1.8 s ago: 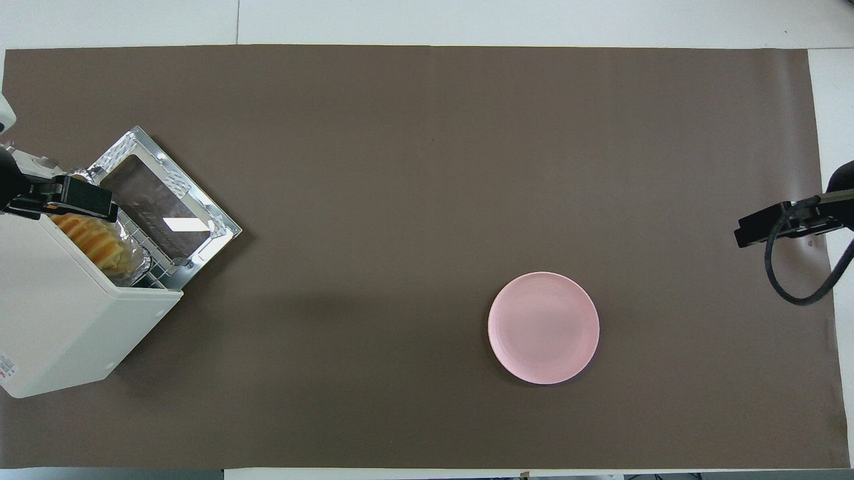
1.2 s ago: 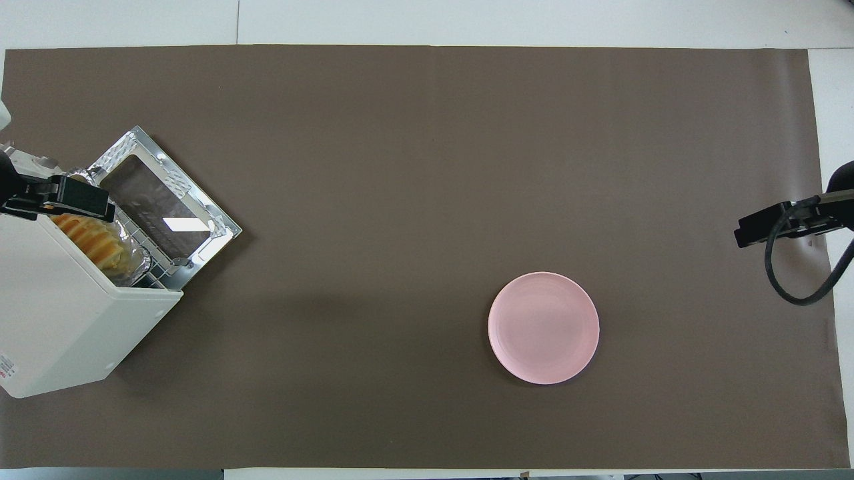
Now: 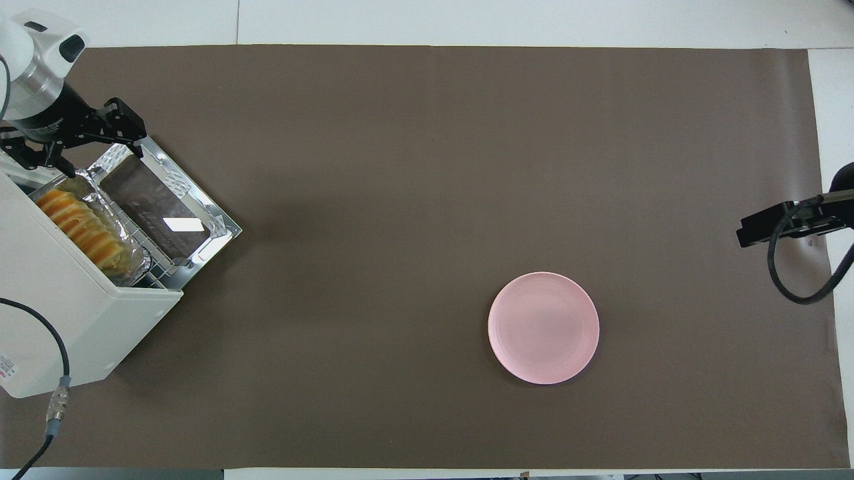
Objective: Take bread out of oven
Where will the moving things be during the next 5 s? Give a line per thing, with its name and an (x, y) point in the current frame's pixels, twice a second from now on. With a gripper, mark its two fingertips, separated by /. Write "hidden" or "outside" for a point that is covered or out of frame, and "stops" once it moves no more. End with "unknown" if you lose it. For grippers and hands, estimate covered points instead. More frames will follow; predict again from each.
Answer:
golden ridged bread loaf: (83, 231) (83, 231) (83, 231) (94, 223) (151, 201) (283, 174) (383, 198) (400, 215) stops
aluminium foil tray: (88, 231) (88, 231) (88, 231) (99, 225) (155, 207) (288, 184) (390, 209) (406, 227) stops
robot's left gripper: (133, 150)/(69, 168) (150, 188)/(94, 209) (158, 200)/(103, 220) (159, 222)/(133, 232) (168, 191)/(167, 192) (334, 183)/(333, 183) (423, 225)/(422, 225) (447, 226)/(420, 227) (326, 153)/(268, 169) (116, 182)/(45, 199) (65, 229)/outside
robot's right gripper: (815, 227)/(743, 238) (816, 227)/(744, 238) (816, 227)/(744, 238) (815, 227)/(744, 238) (820, 227)/(749, 237) (827, 229)/(756, 238) (836, 232)/(765, 240) (836, 238)/(765, 244) (815, 226)/(743, 230) (644, 210)/(581, 209) (503, 221)/(450, 218)

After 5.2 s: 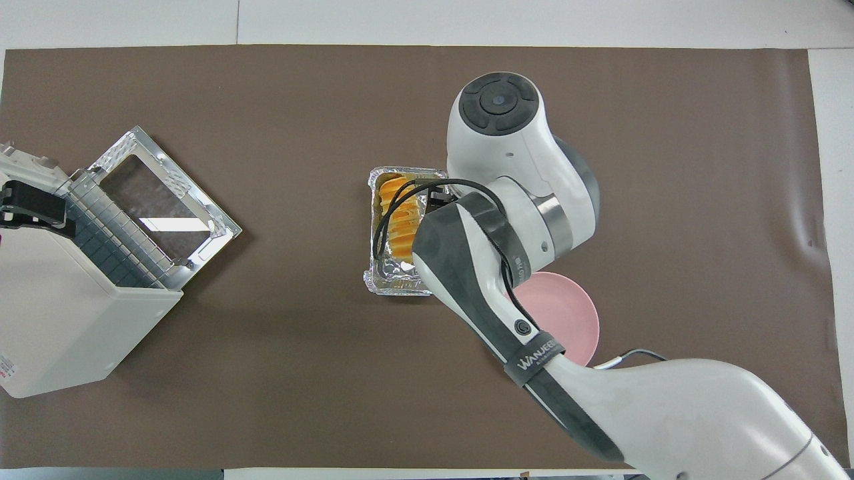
golden ridged bread loaf: (402, 219) (402, 219) (402, 219) (403, 221) (439, 196) (502, 167) (538, 174) (546, 183) stops
aluminium foil tray: (407, 231) (407, 231) (407, 231) (409, 233) (443, 207) (508, 177) (548, 185) (558, 193) stops
robot's left gripper: (68, 239)/outside (67, 244)/outside (79, 243)/(6, 253) (84, 240)/(11, 248) stops
robot's right gripper: (483, 215)/(432, 213) (474, 210)/(427, 207) (467, 219)/(438, 219) (444, 221)/(444, 221) (475, 204)/(474, 204) (555, 164)/(555, 164) (590, 171)/(590, 171) (602, 178)/(584, 180) (588, 175)/(539, 179) (570, 185)/(523, 191) (577, 180)/(530, 185)

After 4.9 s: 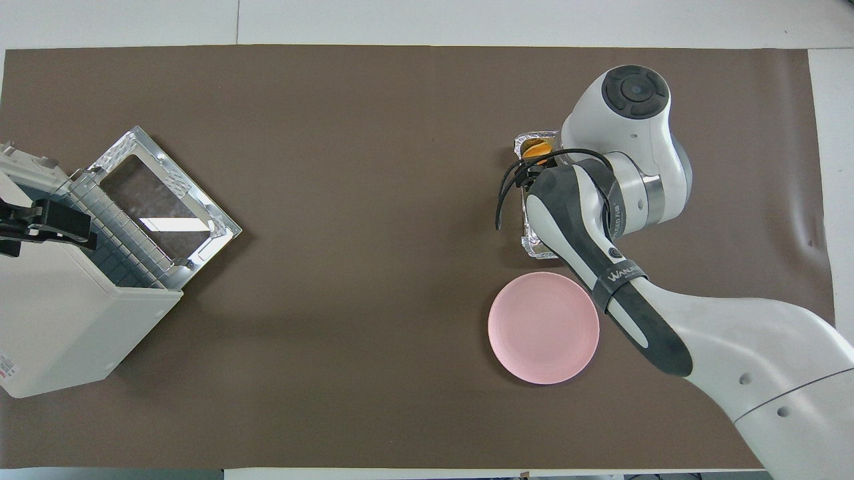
golden ridged bread loaf: (544, 184) (544, 184) (546, 183) (552, 185) (572, 197) (563, 238) (554, 280) (545, 322) stops
robot's right gripper: (577, 180)/(530, 185) (576, 189)/(530, 195) (561, 191)/(540, 194) (558, 193)/(553, 194) (581, 206)/(575, 207) (571, 273)/(565, 274) (547, 324)/(542, 324) (545, 338)/(540, 339) (546, 339)/(536, 339) (558, 329)/(539, 330) (570, 328)/(527, 331)

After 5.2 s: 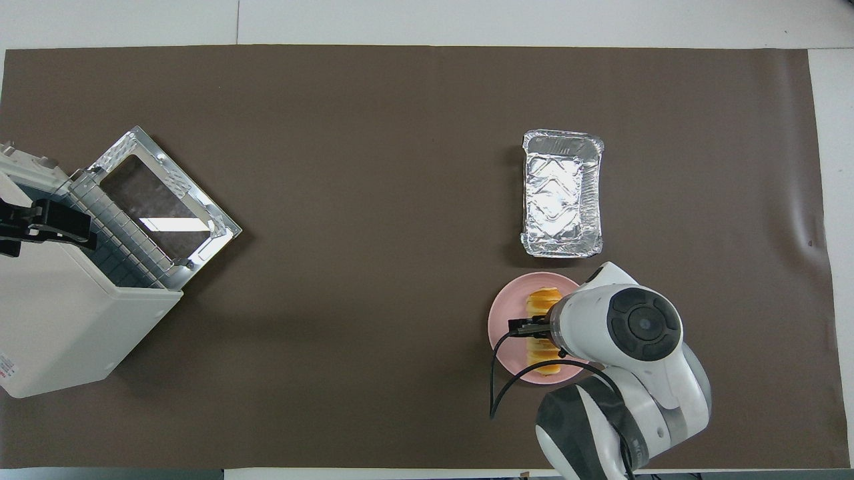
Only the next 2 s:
robot's right gripper: (573, 324)/(523, 327) (626, 282)/(570, 286) (748, 247)/(681, 255) (802, 242)/(727, 250) (791, 241)/(720, 246)

